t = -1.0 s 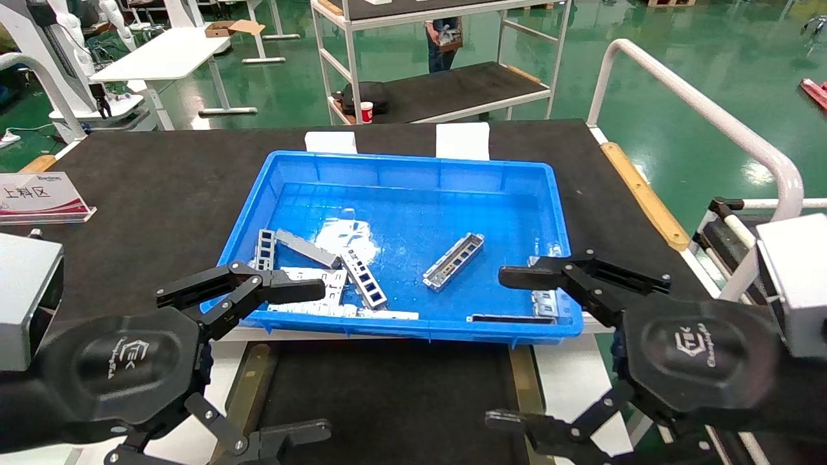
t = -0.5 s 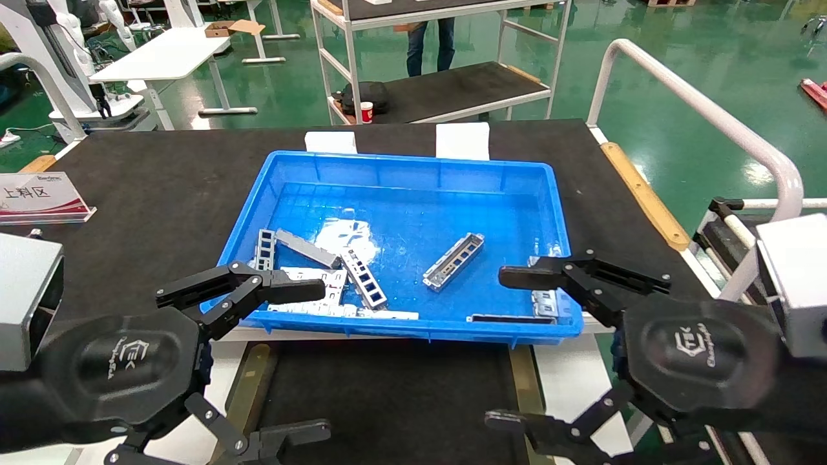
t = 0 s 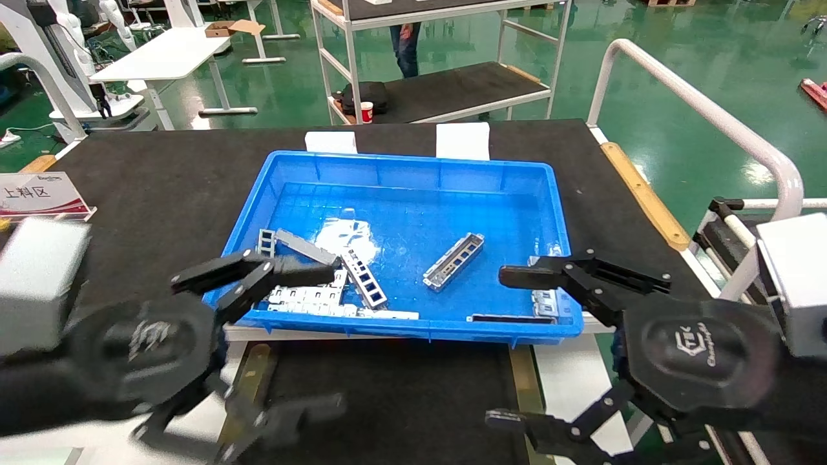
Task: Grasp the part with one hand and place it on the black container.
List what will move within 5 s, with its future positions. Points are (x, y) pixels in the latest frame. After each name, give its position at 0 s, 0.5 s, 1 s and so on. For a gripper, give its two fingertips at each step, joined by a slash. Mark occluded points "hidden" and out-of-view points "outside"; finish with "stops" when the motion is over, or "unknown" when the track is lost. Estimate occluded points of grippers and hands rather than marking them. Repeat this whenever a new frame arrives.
grey metal slotted part: (454, 261) (454, 261) (454, 261) (454, 261) (454, 256) (457, 234) (458, 258) (457, 350) (456, 442) (419, 411) (413, 406)
robot's left gripper: (339, 372)/(329, 276) (430, 278)/(403, 227) (473, 273)/(442, 236) (472, 286)/(441, 253) (459, 289)/(434, 265) (451, 272)/(438, 262) (490, 215)/(480, 208) (508, 339)/(500, 325) (442, 453)/(432, 443) (419, 430)/(409, 428) (414, 420)/(404, 421)
robot's right gripper: (498, 417)/(498, 272) (498, 417)/(498, 272) (498, 417)/(498, 272) (495, 414)/(496, 274) (483, 394)/(486, 286) (471, 358)/(473, 312) (470, 340)/(470, 328) stops

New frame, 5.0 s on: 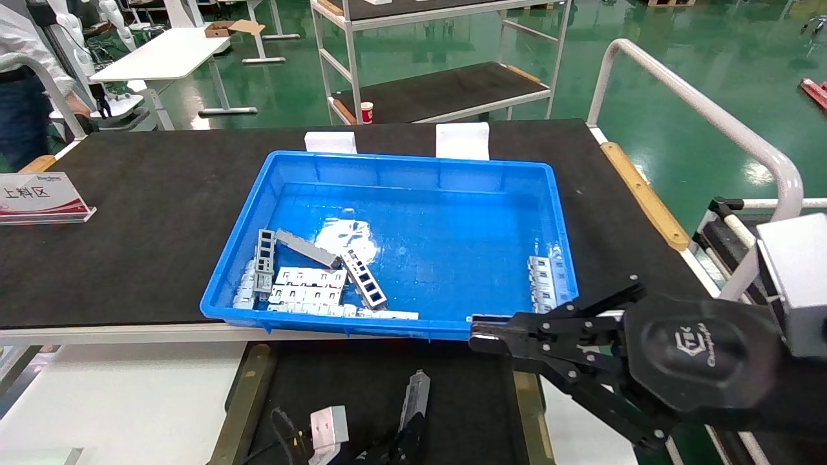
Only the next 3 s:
robot's left gripper: (414, 420)/(404, 421) (410, 418)/(401, 421) (413, 422)/(397, 427) (420, 428)/(390, 426) (429, 464)/(390, 437) outside/(393, 434) (418, 453)/(388, 391)
robot's right gripper: (469, 338)/(470, 331) (469, 338)/(470, 331) (470, 350)/(471, 320) (478, 381)/(481, 295) (492, 409)/(494, 277) (498, 417)/(498, 272) (498, 417)/(498, 272)

